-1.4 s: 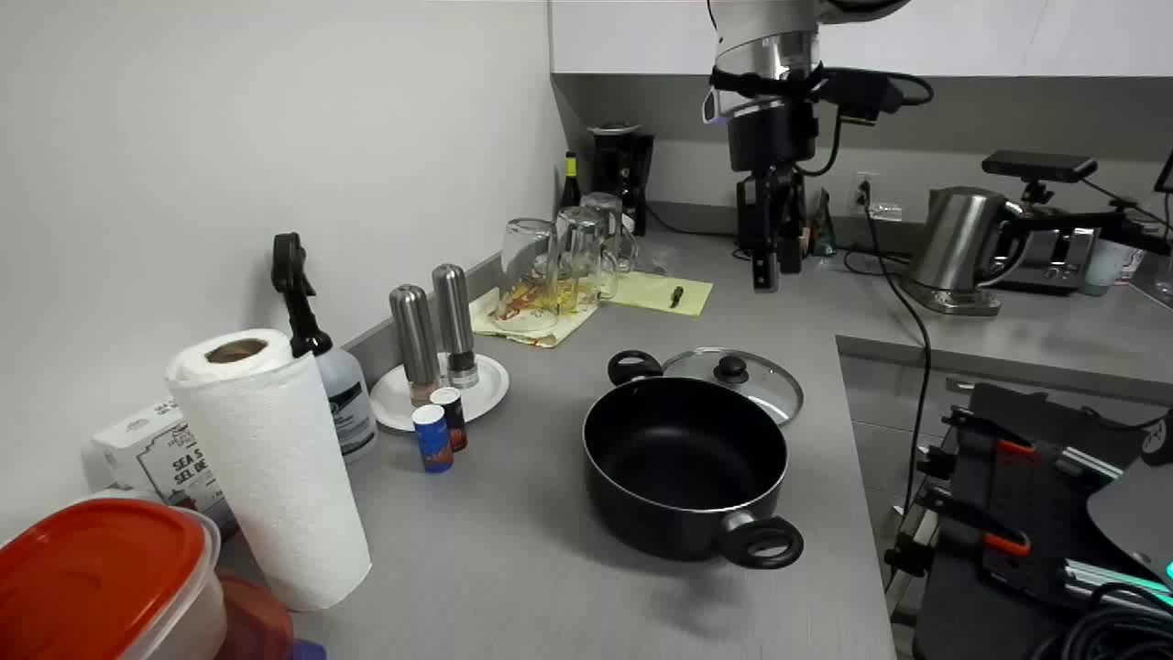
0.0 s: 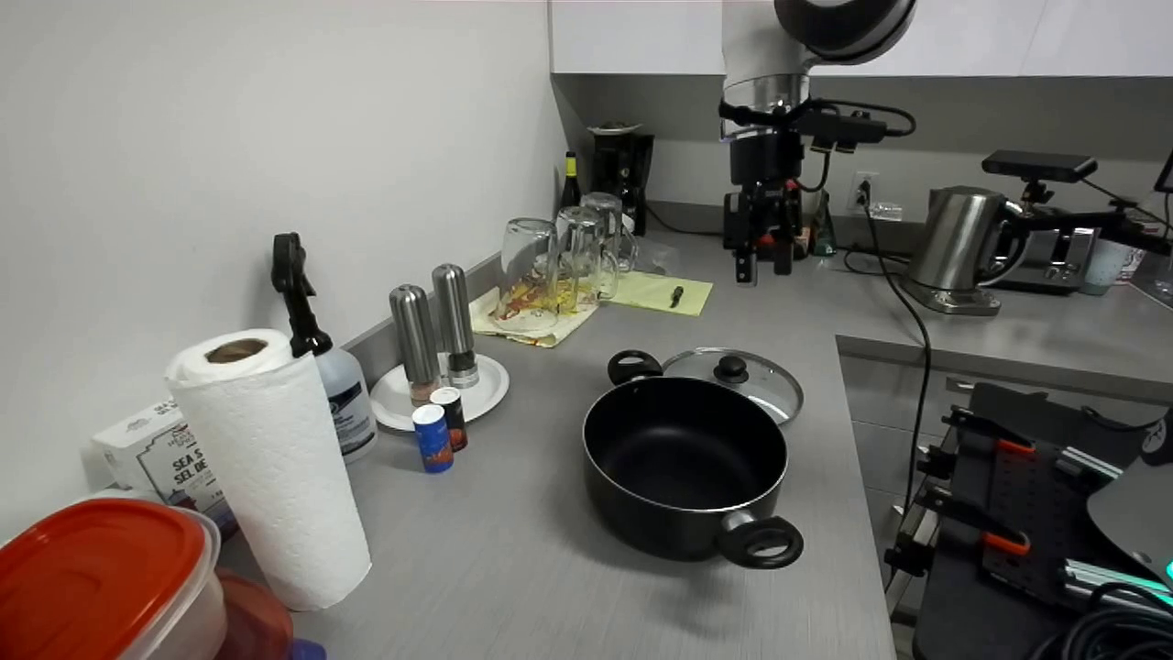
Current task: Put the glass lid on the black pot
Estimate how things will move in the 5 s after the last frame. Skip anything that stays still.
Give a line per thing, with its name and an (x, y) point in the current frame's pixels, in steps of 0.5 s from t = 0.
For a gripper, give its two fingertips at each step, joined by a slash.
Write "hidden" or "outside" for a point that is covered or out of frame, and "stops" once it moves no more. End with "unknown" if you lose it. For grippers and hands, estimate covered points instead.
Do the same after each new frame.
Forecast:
glass lid with black knob: (731, 387) (731, 387) (731, 387) (731, 387) (731, 387) (731, 387) (732, 387) (733, 385) (731, 374) (733, 331) (724, 315)
gripper: (781, 274)/(747, 287) (780, 292)/(740, 301) (770, 322)/(728, 330) (752, 338)/(708, 344) (756, 351)/(712, 357) (758, 355)/(714, 361) (757, 363)/(717, 368) (748, 369)/(724, 372) (747, 356)/(724, 359) (750, 312)/(727, 315) (742, 290)/(720, 294)

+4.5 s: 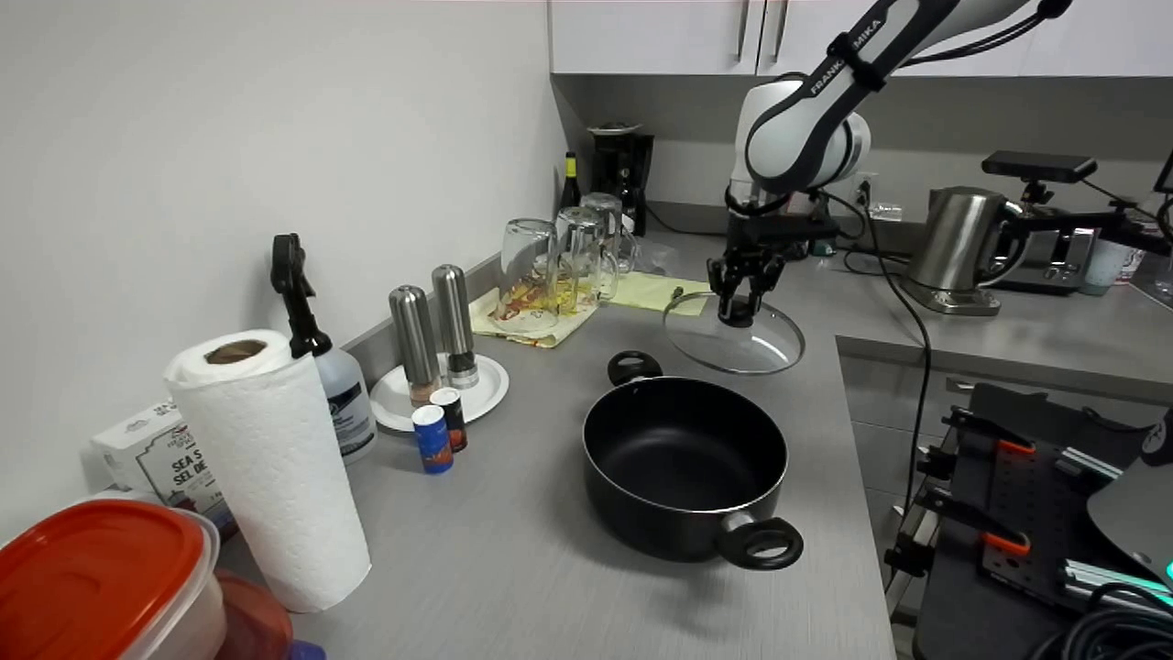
glass lid with black knob: (733, 332) (725, 314) (714, 328) (705, 363) (697, 396) (686, 420) (682, 433) (682, 436) (682, 436) (688, 436) (692, 437)
gripper: (750, 315)/(727, 317) (743, 291)/(721, 295) (731, 297)/(711, 305) (720, 326)/(703, 339) (709, 357)/(694, 373) (695, 378)/(682, 398) (689, 388)/(678, 409) (691, 392)/(680, 414) (691, 391)/(680, 413) (693, 390)/(682, 412) (702, 392)/(692, 414)

